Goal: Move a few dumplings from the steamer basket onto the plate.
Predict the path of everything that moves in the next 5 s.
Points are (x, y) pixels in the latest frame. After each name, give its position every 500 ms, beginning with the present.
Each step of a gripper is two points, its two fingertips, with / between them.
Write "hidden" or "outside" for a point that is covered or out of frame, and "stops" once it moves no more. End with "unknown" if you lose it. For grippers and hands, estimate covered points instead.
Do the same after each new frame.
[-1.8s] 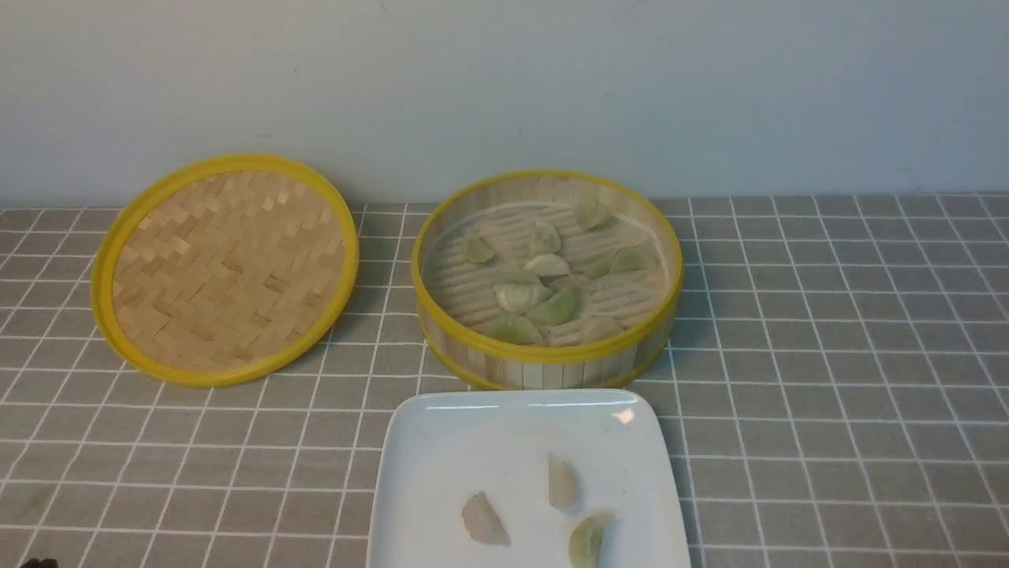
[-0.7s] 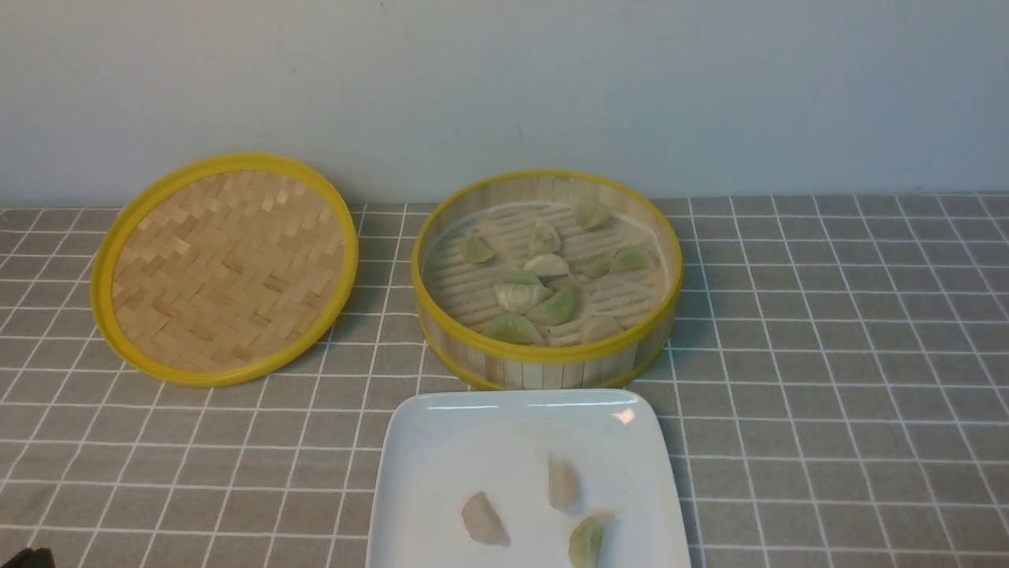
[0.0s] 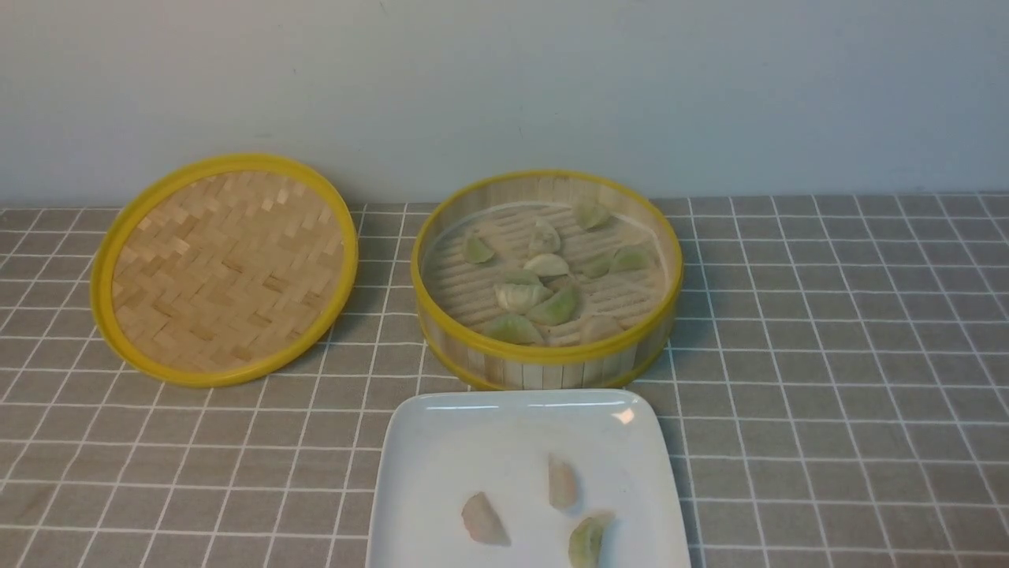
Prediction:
green dumpling: (514, 331) (514, 331) (514, 331) (514, 331) (514, 331) (514, 324) (508, 294) (481, 313) (472, 421) (467, 486) (467, 486)
robot's left gripper: outside (97, 326)/(97, 326) (281, 333)/(281, 333) (449, 255)/(449, 255) (494, 307)/(511, 316) (506, 325)/(532, 346) (525, 237)/(542, 248) (466, 327)/(487, 337) (464, 448)/(494, 465) (446, 385)/(451, 387) (277, 364)/(277, 364)
robot's right gripper: outside outside outside outside (976, 317)/(977, 317) (976, 315)/(977, 315) (975, 315)/(975, 315) (969, 316)/(970, 316) (952, 308)/(953, 308) (787, 219)/(787, 219) (592, 252)/(616, 246)

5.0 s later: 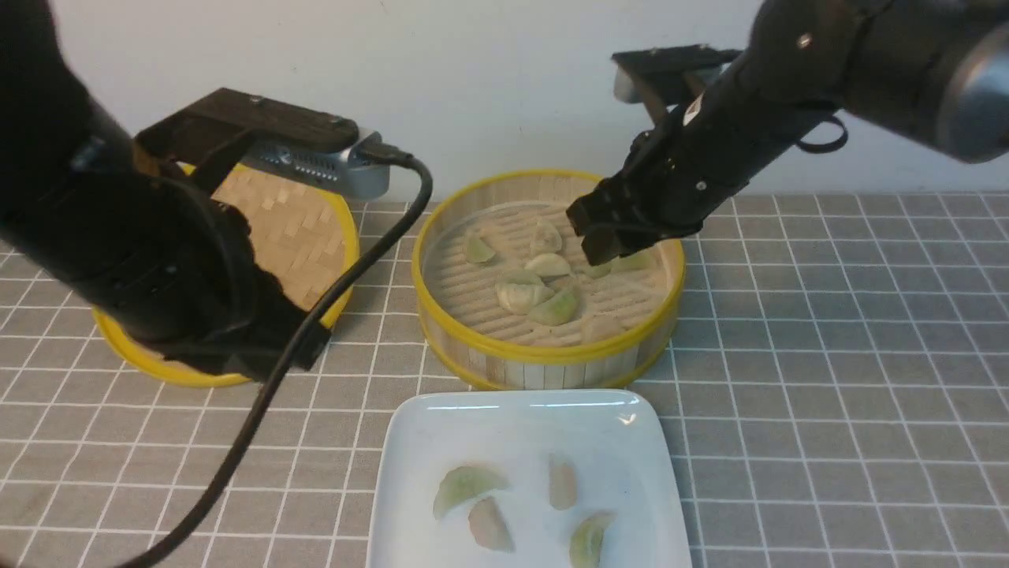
green dumpling: (555, 308) (555, 308) hidden hidden hidden (610, 443) (599, 447) stops
robot's left gripper: (277, 364)/(277, 364) (207, 390)/(207, 390) (194, 386)/(194, 386) (183, 382)/(183, 382) (196, 386)/(196, 386) (201, 385)/(201, 385) (206, 376)/(206, 376) (215, 357)/(215, 357) (259, 326)/(259, 326) (190, 280)/(190, 280) outside
robot's right gripper: (592, 252)/(616, 246) (536, 315)/(584, 290) (540, 312)/(575, 294) (578, 287)/(616, 266) (585, 412)/(627, 392) (589, 445)/(633, 428) (584, 415)/(634, 396) (829, 114)/(830, 114) outside outside outside

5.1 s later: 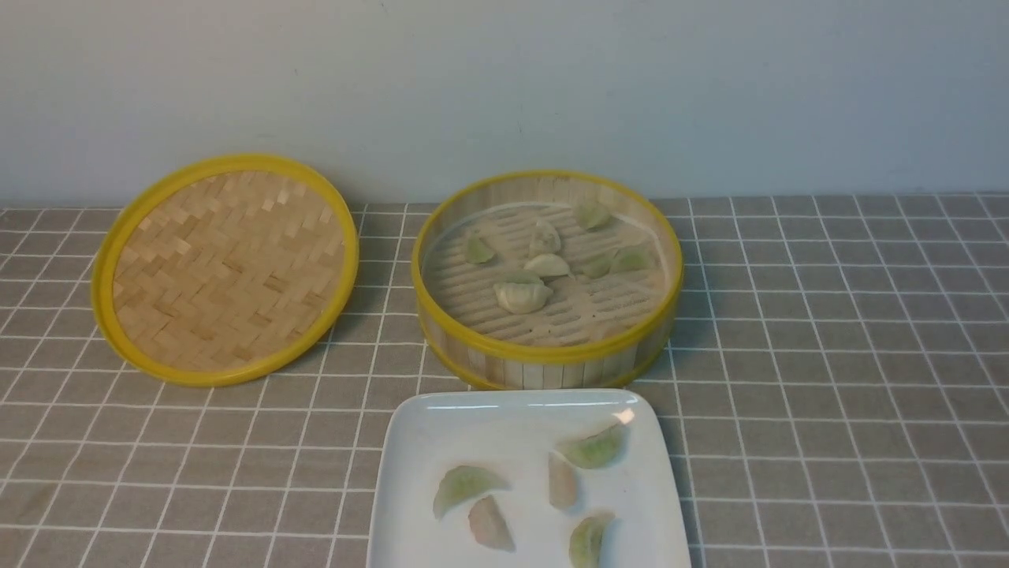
robot's left gripper: outside outside (25, 477)/(25, 477) outside stops

